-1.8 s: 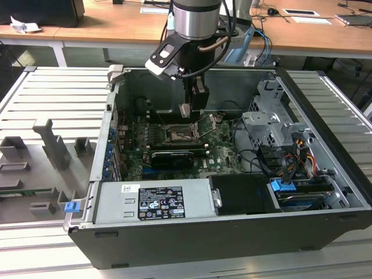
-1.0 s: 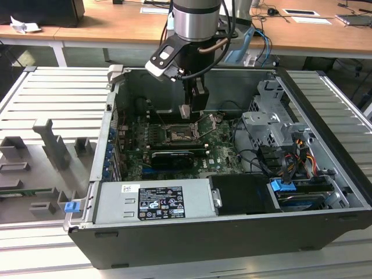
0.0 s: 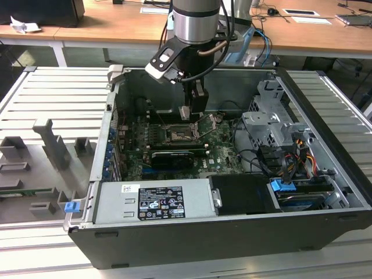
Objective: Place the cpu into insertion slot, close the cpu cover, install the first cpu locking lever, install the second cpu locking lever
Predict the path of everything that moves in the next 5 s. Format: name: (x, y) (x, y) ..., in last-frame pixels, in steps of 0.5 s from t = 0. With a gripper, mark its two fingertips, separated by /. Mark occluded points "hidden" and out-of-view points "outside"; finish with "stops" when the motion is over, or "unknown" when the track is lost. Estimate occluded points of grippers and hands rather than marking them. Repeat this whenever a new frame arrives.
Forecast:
silver CPU chip: (187, 113) (187, 114) (187, 115) (187, 115) (187, 115) (187, 116) (186, 118) (184, 121) (184, 124) (183, 125) (183, 127)
gripper: (193, 122)/(189, 109) (193, 123)/(189, 110) (193, 123)/(189, 110) (193, 123)/(189, 111) (193, 124)/(189, 111) (193, 125)/(189, 112) (192, 126)/(188, 113) (190, 130)/(187, 118) (189, 133)/(186, 120) (188, 134)/(185, 122) (187, 135)/(184, 123)

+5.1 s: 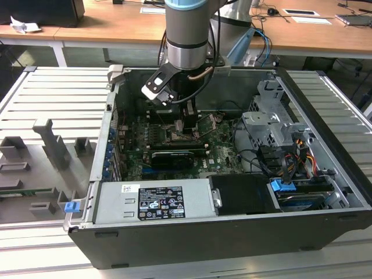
gripper: (187, 135)/(184, 123) (185, 135)/(183, 123) (185, 135)/(182, 123) (183, 137)/(181, 125) (183, 138)/(181, 125) (182, 138)/(181, 126) (182, 139)/(180, 127) stops

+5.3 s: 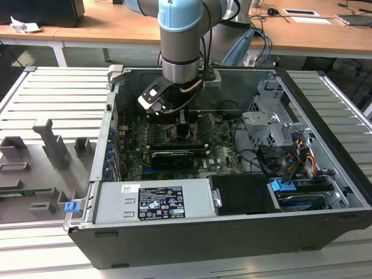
gripper: (181, 141)/(180, 130) (181, 141)/(180, 130) (181, 142)/(180, 128) (181, 141)/(180, 128) (181, 139)/(180, 129) (181, 134)/(181, 132) (181, 133)/(181, 133) (181, 133)/(181, 132) (181, 132)/(181, 131) (182, 132)/(182, 131) (184, 130)/(184, 130)

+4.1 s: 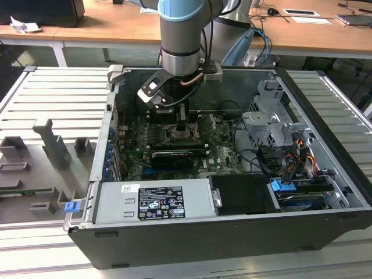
gripper: (181, 132)/(181, 131) (183, 132)/(183, 131) (185, 127)/(185, 127) (185, 121)/(185, 121) (189, 121)/(189, 121) (192, 121)/(192, 121) (194, 121)/(194, 121) (196, 121)/(196, 121) (200, 121)/(200, 121) (203, 121)/(203, 121) (207, 121)/(207, 121)

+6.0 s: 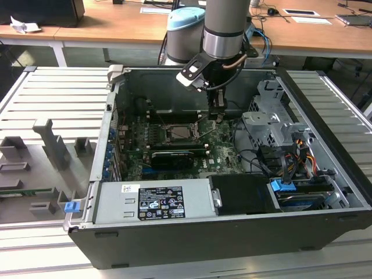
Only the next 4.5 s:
gripper: (212, 121)/(212, 121) (215, 121)/(215, 120) (219, 121)/(219, 120) (221, 121)/(221, 121) (221, 123)/(221, 122) (219, 122)/(219, 122) (215, 122)/(215, 122) (212, 122)/(212, 122) (211, 122)/(210, 122) (209, 122)/(209, 122)

